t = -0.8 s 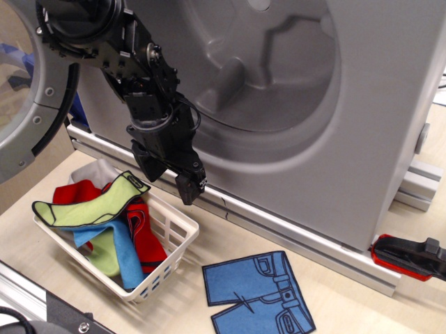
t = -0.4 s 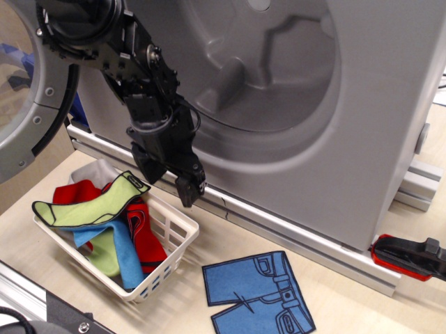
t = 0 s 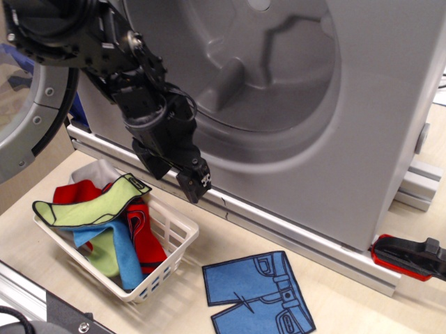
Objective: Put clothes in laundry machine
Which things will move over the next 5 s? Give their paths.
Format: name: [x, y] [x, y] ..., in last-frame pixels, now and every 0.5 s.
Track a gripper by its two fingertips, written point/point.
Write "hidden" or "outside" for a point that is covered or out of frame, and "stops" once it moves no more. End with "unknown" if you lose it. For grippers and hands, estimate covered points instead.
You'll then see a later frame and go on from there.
white plastic laundry basket: [116, 239] [116, 239] [116, 239] [116, 239] [116, 239] [121, 227] stops
green sock with black outline: [94, 207] [94, 207] [94, 210] [95, 217] [96, 228] [96, 211] [93, 182] [124, 153] [174, 132] [206, 111] [220, 97]
blue cloth: [116, 246] [116, 246] [118, 248] [124, 254] [133, 263] [131, 247] [136, 223] [174, 201] [225, 177] [252, 151] [259, 132]
light green cloth: [103, 250] [103, 250] [105, 253] [110, 258] [116, 264] [113, 246] [111, 218] [142, 192] [194, 171] [226, 147] [239, 128]
red garment with black outline: [141, 232] [141, 232] [143, 233] [147, 237] [149, 243] [149, 227] [151, 196] [187, 165] [237, 142] [264, 120] [275, 102]
plain red cloth: [79, 206] [79, 206] [81, 212] [88, 227] [96, 241] [94, 225] [90, 198] [121, 173] [172, 150] [204, 128] [218, 114]
light gray cloth: [98, 186] [98, 186] [97, 193] [95, 209] [93, 227] [92, 216] [97, 192] [127, 164] [167, 149] [192, 134] [200, 122]
black robot gripper: [157, 178]/[194, 202] [113, 188]/[151, 212] [88, 202]/[127, 224] [92, 224]/[130, 242] [98, 240]/[134, 255] [109, 225]/[127, 235] [111, 195]/[125, 203] [145, 169]/[159, 177] [197, 147]/[211, 155] [228, 124]/[242, 132] [241, 109]/[255, 117]

